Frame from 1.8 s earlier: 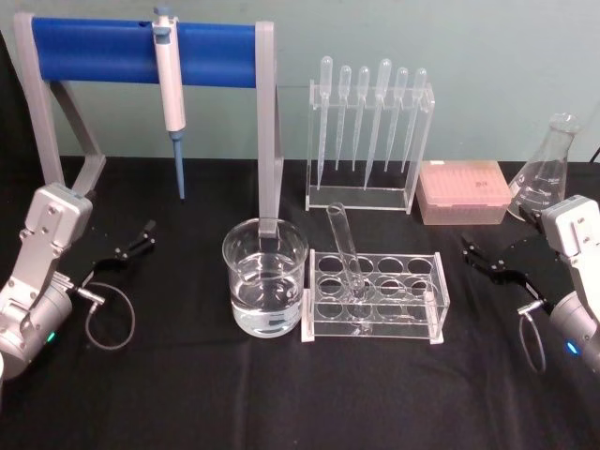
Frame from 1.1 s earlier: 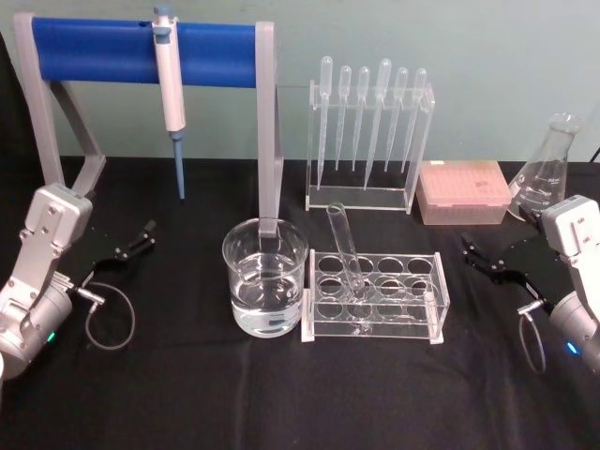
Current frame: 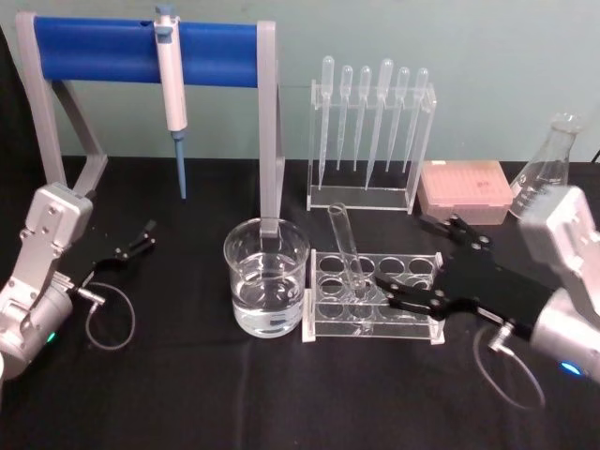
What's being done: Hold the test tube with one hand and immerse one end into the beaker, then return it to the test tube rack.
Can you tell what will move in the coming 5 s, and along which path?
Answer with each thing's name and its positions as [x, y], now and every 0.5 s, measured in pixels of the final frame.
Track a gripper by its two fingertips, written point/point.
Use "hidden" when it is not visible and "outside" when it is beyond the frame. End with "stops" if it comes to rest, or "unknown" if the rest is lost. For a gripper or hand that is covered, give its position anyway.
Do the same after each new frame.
glass test tube: [350, 268] [350, 268] [350, 268] [351, 265] [354, 252] [372, 205] [379, 191] stops
robot's right gripper: [380, 281]/[423, 228] [342, 248]/[379, 205] [325, 258]/[359, 215] [328, 250]/[347, 227] [333, 232]/[342, 222] [358, 178]/[369, 168] [366, 165]/[377, 156] stops

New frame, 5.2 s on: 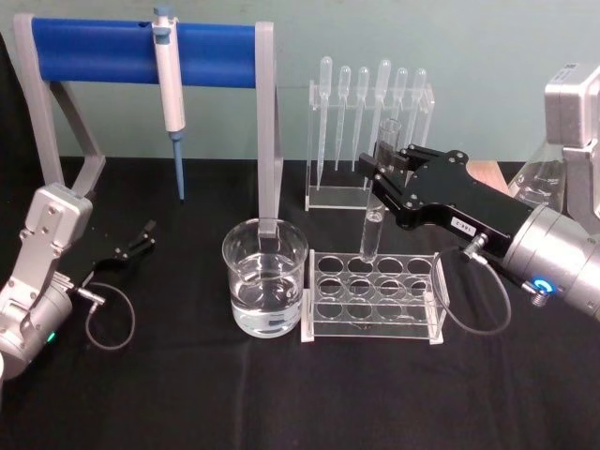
glass test tube: [380, 190] [380, 190] [380, 190] [380, 190] [356, 181] [296, 167] [270, 181] [268, 208] [267, 235] [266, 241] [266, 241]
robot's right gripper: [364, 167]/[376, 157] [364, 167]/[376, 157] [364, 167]/[376, 157] [364, 167]/[376, 157] [339, 155]/[350, 144] [274, 138]/[285, 128] [249, 161]/[259, 151] [245, 210]/[254, 200] [249, 218]/[259, 208] stops

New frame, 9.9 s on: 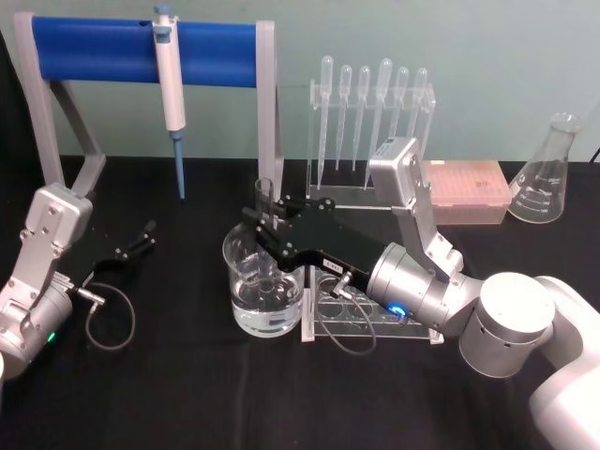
glass test tube: [266, 241] [266, 241] [266, 241] [266, 241] [266, 241] [266, 241] [266, 241] [266, 241] [266, 241] [266, 241] [268, 229]

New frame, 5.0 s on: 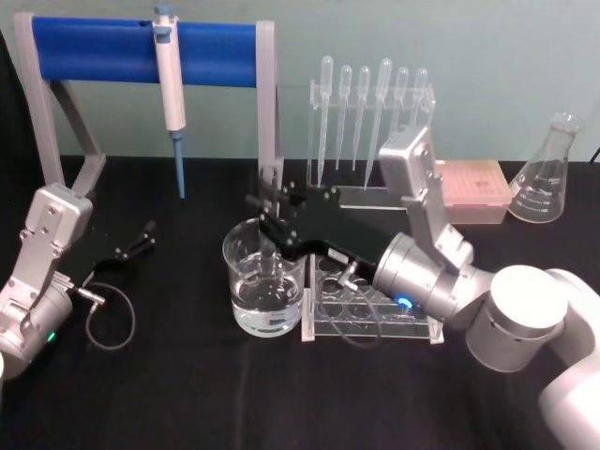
glass test tube: [268, 229] [314, 200] [360, 172] [378, 200] [375, 221] [371, 236] [369, 253] [368, 267] [365, 267] [361, 262] [361, 262]
robot's right gripper: [251, 208]/[261, 197] [261, 142]/[272, 130] [342, 131]/[354, 120] [367, 178]/[379, 168] [361, 197]/[372, 187] [358, 213]/[369, 203] [355, 232]/[366, 223] [355, 244]/[365, 234] [350, 253]/[370, 235] [371, 306]/[412, 267] [460, 270]/[516, 240]

